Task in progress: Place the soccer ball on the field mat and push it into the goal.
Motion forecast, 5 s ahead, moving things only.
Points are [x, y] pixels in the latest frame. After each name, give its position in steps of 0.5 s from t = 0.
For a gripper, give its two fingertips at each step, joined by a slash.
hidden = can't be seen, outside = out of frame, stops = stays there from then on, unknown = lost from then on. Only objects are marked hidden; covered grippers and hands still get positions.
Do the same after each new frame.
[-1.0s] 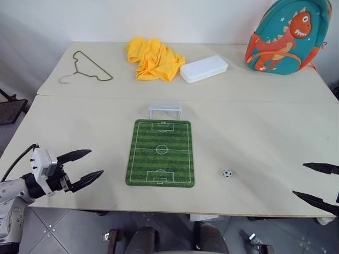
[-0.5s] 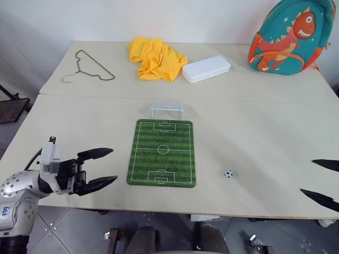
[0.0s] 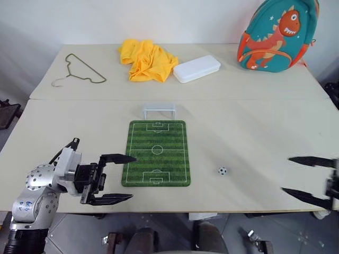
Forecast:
small soccer ball: [222, 171] [228, 173] [218, 171] [177, 159] [153, 178] [153, 176] [152, 175] [153, 174] [154, 173] [153, 173] [152, 168]
left gripper: [137, 160]/[133, 196] [130, 159]/[130, 192] [127, 159]/[129, 190] [118, 162]/[122, 191] [115, 173]/[120, 202] [112, 174]/[117, 203] [112, 172]/[117, 201] [109, 171]/[115, 199] [99, 167]/[105, 195] [105, 170]/[109, 200] [104, 171]/[111, 199]
right gripper: [288, 159]/[281, 188] [221, 158]/[218, 183] [211, 165]/[210, 175] [170, 154]/[171, 164] [147, 174]/[149, 183] [146, 171]/[146, 180] [145, 166]/[145, 181] [153, 164]/[155, 184] [181, 171]/[182, 185] [161, 186]/[161, 188] [149, 183]/[149, 184]

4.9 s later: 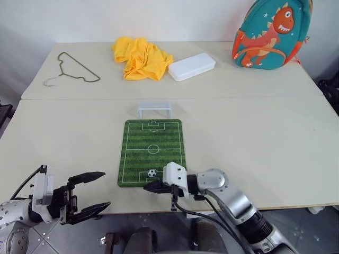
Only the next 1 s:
small soccer ball: [152, 173] [151, 145] [150, 118]
left gripper: [105, 174]/[111, 203] [99, 159]/[110, 182] [93, 144]/[110, 161]
right gripper: [144, 187]/[144, 188] [170, 167]/[170, 168] [197, 147]/[197, 148]

